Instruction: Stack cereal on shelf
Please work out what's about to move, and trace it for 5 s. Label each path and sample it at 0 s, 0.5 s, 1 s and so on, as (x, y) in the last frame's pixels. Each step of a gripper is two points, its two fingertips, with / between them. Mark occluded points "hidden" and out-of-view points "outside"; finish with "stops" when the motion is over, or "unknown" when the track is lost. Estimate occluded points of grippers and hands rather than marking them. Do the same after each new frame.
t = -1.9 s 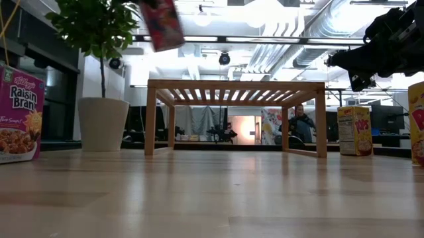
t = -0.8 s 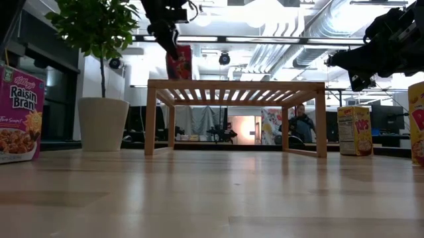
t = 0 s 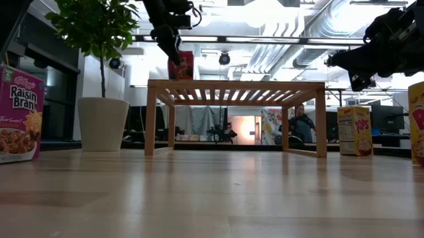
robot's left gripper: (177, 62)/(176, 62) (177, 63)/(175, 63) (179, 61)/(176, 63) (181, 60)/(179, 62) (183, 58)/(180, 61) (184, 39)/(182, 42) outside outside outside outside outside
robot's right gripper: (332, 61)/(332, 61) (332, 61)/(332, 61) (332, 61)/(332, 61) (332, 61)/(332, 61) (332, 61)/(332, 61) (332, 61)/(332, 61) (332, 61)/(332, 61) (332, 61)/(332, 61) (332, 61)/(332, 61) (330, 49)/(330, 49) (320, 45)/(320, 45)

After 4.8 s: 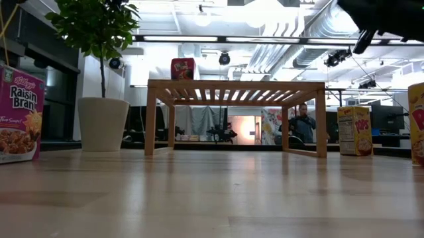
robot's right gripper: (333, 6)/(333, 6) (327, 61)/(330, 62) (329, 79)/(353, 88) (340, 88)/(367, 95) (338, 103)/(366, 109) (338, 108)/(366, 112) (339, 110)/(367, 114) (342, 113)/(370, 117) (343, 119)/(372, 124) (347, 120)/(370, 123) (334, 92)/(351, 94)

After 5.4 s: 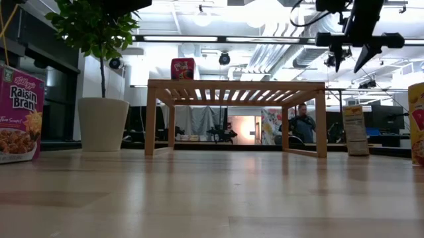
robot's right gripper: (336, 72)/(352, 73) (346, 100)/(364, 101) (340, 98)/(360, 100) (337, 97)/(357, 100) (340, 102)/(361, 104) (347, 104)/(369, 104) (342, 104)/(367, 105) (338, 106)/(369, 107) (341, 113)/(372, 112) (342, 114)/(373, 113) (342, 117)/(373, 117)

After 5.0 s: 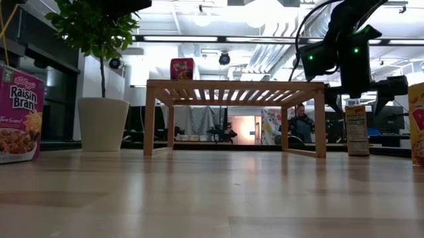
yellow Pops cereal box: (357, 130) (358, 130) (356, 107) (315, 90) (265, 75) (214, 60) (214, 65) (213, 71) stops
robot's right gripper: (343, 117)/(374, 117) (349, 118)/(369, 118) (357, 99)/(368, 99) (290, 27)/(297, 30) (228, 27)/(232, 29) (210, 50)/(211, 51) (211, 59)/(212, 60) (210, 65)/(210, 66) (208, 65)/(209, 66) (211, 67)/(212, 68) (213, 64)/(213, 66)

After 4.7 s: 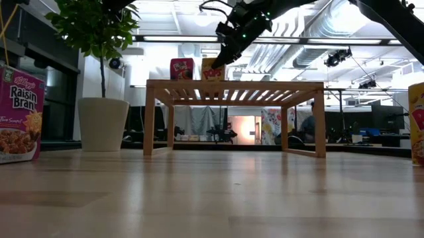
robot's right gripper: (213, 67)/(214, 68) (213, 64)/(213, 66) (211, 65)/(211, 66) (209, 65)/(209, 67) (210, 51)/(211, 54) (233, 31)/(234, 39) (274, 23)/(272, 39) (322, 32)/(325, 49) (383, 57)/(399, 65) (423, 67)/outside outside

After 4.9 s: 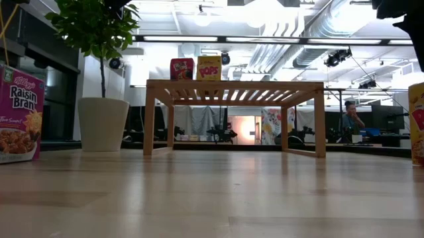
yellow Pops cereal box: (423, 124) (423, 124) (413, 99) (389, 37) (250, 16) (219, 47) (213, 62) (209, 63) stops
robot's right gripper: outside (423, 96)/outside (423, 112)/outside (363, 8)/(366, 19) outside (215, 51)/(215, 51) (207, 56)/(207, 56) (206, 59)/(206, 59) (205, 61)/(206, 61) (204, 60)/(204, 58) (204, 51)/(204, 50)

